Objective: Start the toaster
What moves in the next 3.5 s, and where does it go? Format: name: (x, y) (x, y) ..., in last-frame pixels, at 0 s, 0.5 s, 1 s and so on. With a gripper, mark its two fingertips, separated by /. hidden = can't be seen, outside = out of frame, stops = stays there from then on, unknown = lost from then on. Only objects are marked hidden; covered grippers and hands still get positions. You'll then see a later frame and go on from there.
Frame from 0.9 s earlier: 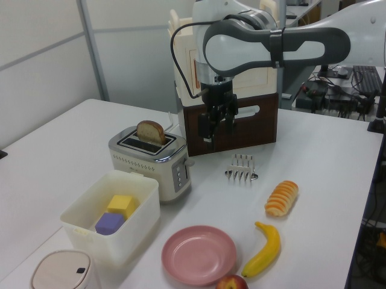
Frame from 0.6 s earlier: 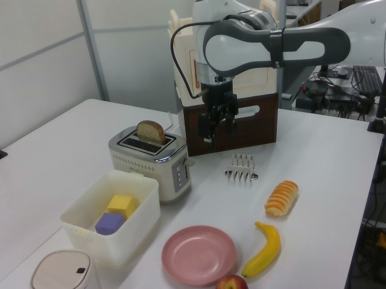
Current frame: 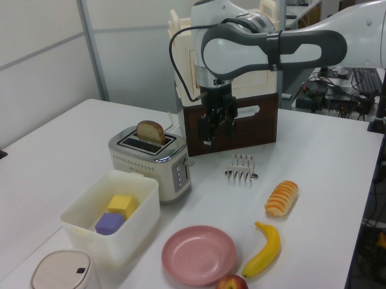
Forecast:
slice of bread: (151, 136) (151, 136) (151, 136) (151, 136) (151, 136) (152, 140) (153, 147) (151, 135)
toaster lever: (189, 163) (189, 163) (189, 163) (189, 163) (189, 163) (189, 167) (191, 176) (189, 162)
gripper: (228, 136)/(211, 151) (226, 139)/(209, 154) (218, 142)/(205, 154) (200, 152)/(200, 152) (195, 154)/(195, 154) (195, 166)/(194, 166) (195, 175)/(195, 175) (195, 152)/(195, 152)

